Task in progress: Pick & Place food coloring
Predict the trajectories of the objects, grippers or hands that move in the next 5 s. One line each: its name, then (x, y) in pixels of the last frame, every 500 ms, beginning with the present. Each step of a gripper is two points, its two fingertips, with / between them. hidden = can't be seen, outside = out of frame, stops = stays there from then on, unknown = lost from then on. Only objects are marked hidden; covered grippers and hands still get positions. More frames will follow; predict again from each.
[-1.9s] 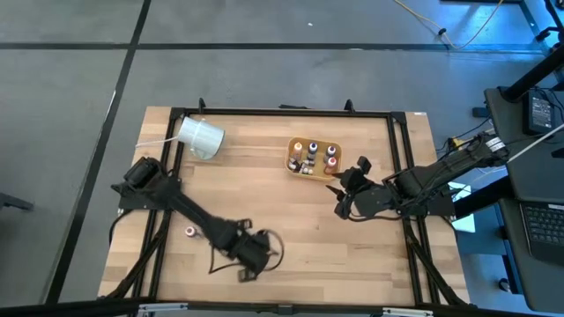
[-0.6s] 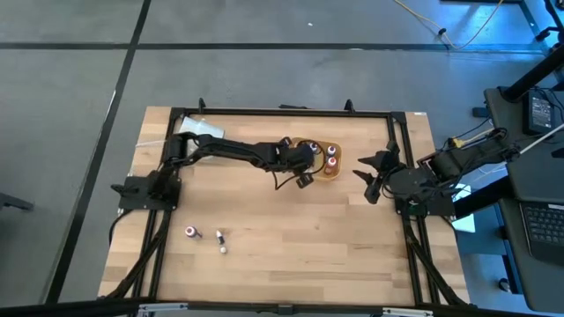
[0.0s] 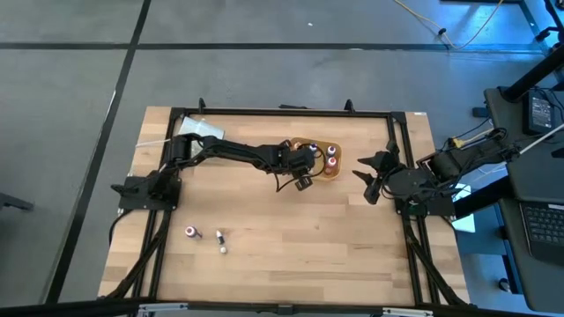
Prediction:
small dark food coloring bottle: (220, 237) (220, 237) (220, 237) hidden hidden hidden hidden hidden hidden hidden (292, 229)
robot's left gripper: (302, 162)/(305, 167) (301, 159)/(304, 164) (275, 196)/(279, 202) (231, 219)/(238, 222) (218, 225)/(228, 227) (216, 228)/(229, 229) (217, 236)/(228, 236) (222, 238)/(231, 238) (226, 234)/(230, 236) (260, 224)/(263, 226) (297, 232)/(297, 236)
robot's right gripper: (353, 171)/(358, 161) (353, 171)/(358, 161) (346, 170)/(352, 160) (326, 173)/(332, 163) (319, 172)/(324, 161) (319, 172)/(324, 161) (319, 172)/(324, 161) (320, 172)/(325, 161) (320, 172)/(325, 161) (315, 191)/(316, 179) (321, 222)/(316, 209)

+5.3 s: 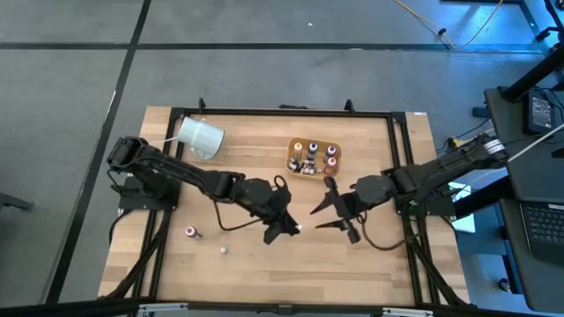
small dark food coloring bottle: (296, 228) (297, 229) (297, 229) (298, 229) (298, 226) (302, 209) (305, 192) (307, 182) (303, 200) (297, 213) (294, 215)
robot's left gripper: (299, 229)/(299, 232) (299, 230)/(299, 234) (300, 228)/(300, 232) (302, 226)/(301, 229) (302, 226)/(301, 229) (303, 225)/(302, 228) (306, 214)/(306, 217) (311, 165)/(312, 167) (310, 166)/(310, 166) (298, 161)/(298, 162) (292, 190)/(292, 191)
robot's right gripper: (316, 227)/(311, 215) (306, 233)/(301, 220) (302, 236)/(296, 224) (300, 233)/(297, 226) (299, 231)/(297, 226) (301, 227)/(298, 220) (318, 207)/(315, 199) (331, 193)/(330, 186) (335, 195)/(334, 188) (319, 204)/(318, 195) (297, 219)/(298, 201)

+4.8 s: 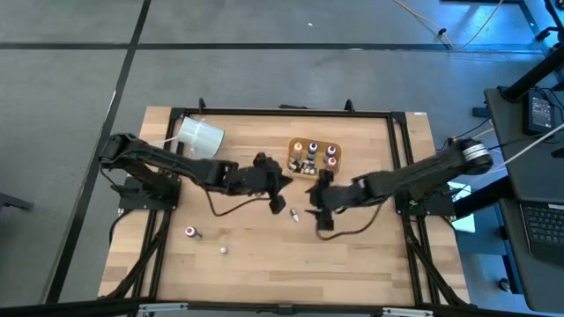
robot's left gripper: (293, 178)/(293, 179) (289, 204)/(289, 204) (286, 207)/(287, 208) (282, 207)/(282, 207) (275, 206)/(276, 207) (275, 207)/(276, 208) (275, 208)/(275, 209) (273, 215)/(274, 217) (267, 229)/(267, 235) (231, 240)/(233, 246) (228, 241)/(228, 249)
robot's right gripper: (305, 210)/(306, 192) (291, 221)/(295, 205) (291, 220)/(294, 209) (295, 217)/(296, 213) (306, 166)/(308, 162) (305, 165)/(307, 161) (306, 168)/(308, 164) (306, 168)/(308, 164) (305, 169)/(309, 162) (301, 169)/(305, 160) (299, 181)/(303, 172)

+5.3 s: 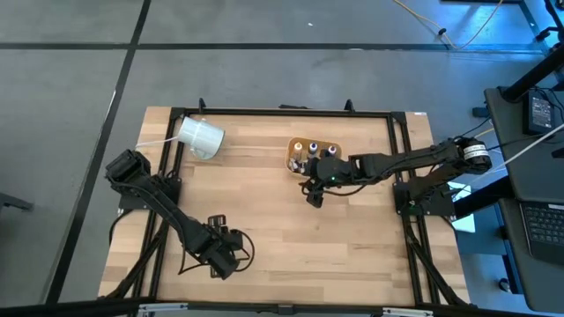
robot's left gripper: (227, 240)/(228, 253) (222, 248)/(224, 261) (225, 245)/(227, 257) (224, 246)/(226, 257) (224, 251)/(224, 254) (266, 229)/(267, 233) (305, 166)/(307, 170) (304, 160)/(306, 163) (303, 164)/(304, 167) stops
robot's right gripper: (299, 184)/(302, 175) (299, 184)/(303, 175) (299, 184)/(303, 175) (299, 184)/(303, 175) (300, 184)/(303, 175) (314, 177)/(316, 167) (341, 165)/(344, 157) (344, 161)/(348, 152) stops

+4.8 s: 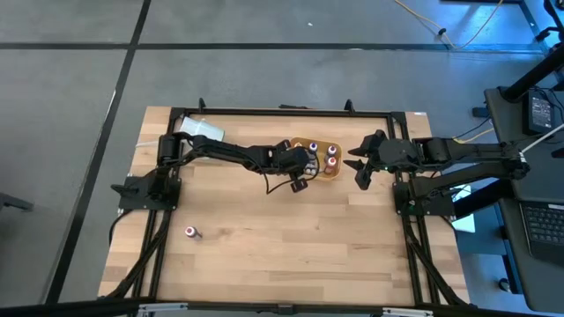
robot's left gripper: (303, 164)/(304, 168) (302, 163)/(305, 169) (300, 167)/(303, 174) (267, 204)/(268, 211) (282, 221)/(279, 231) (260, 213)/(260, 227) (200, 219)/(211, 231) (188, 230)/(201, 240) (191, 230)/(204, 239) (195, 231)/(203, 244) (191, 239)/(197, 254)
robot's right gripper: (344, 162)/(349, 153) (344, 162)/(348, 154) (344, 162)/(348, 154) (331, 165)/(336, 157) (309, 181)/(312, 172) (304, 180)/(306, 170) (302, 178)/(304, 168) (301, 178)/(303, 168) (301, 184)/(303, 174) stops

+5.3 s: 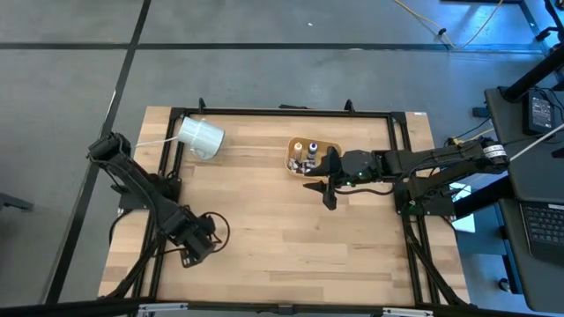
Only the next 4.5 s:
robot's left gripper: (189, 234)/(192, 250) (185, 220)/(183, 235) (194, 225)/(191, 238) (197, 233)/(196, 240) (266, 212)/(268, 220) (286, 190)/(285, 202) (281, 191)/(278, 204) (277, 193)/(274, 207) stops
robot's right gripper: (304, 185)/(305, 175) (304, 185)/(306, 175) (304, 185)/(306, 175) (305, 186)/(306, 176) (321, 194)/(319, 181) (335, 205)/(332, 190) (328, 219)/(324, 203) (326, 212)/(323, 196) (321, 202)/(319, 176) (307, 203)/(305, 177)

